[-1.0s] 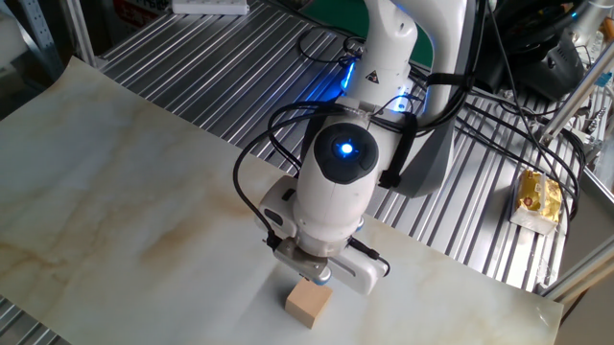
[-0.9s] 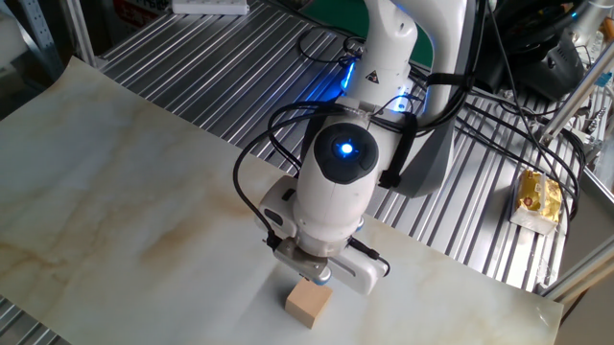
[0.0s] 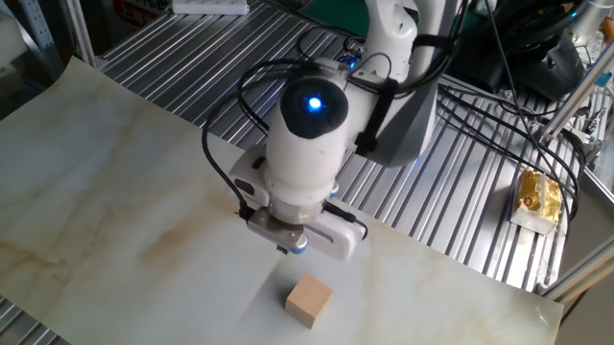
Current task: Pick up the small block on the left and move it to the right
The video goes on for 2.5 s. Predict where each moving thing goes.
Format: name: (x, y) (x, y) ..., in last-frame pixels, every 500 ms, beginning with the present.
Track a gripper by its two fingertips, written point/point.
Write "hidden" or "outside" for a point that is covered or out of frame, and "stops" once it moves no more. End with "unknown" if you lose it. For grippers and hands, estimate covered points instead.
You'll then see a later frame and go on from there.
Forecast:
gripper: (285, 251)/(285, 251) (278, 246)/(278, 246) (270, 241)/(270, 241) (265, 238)/(265, 238) stops

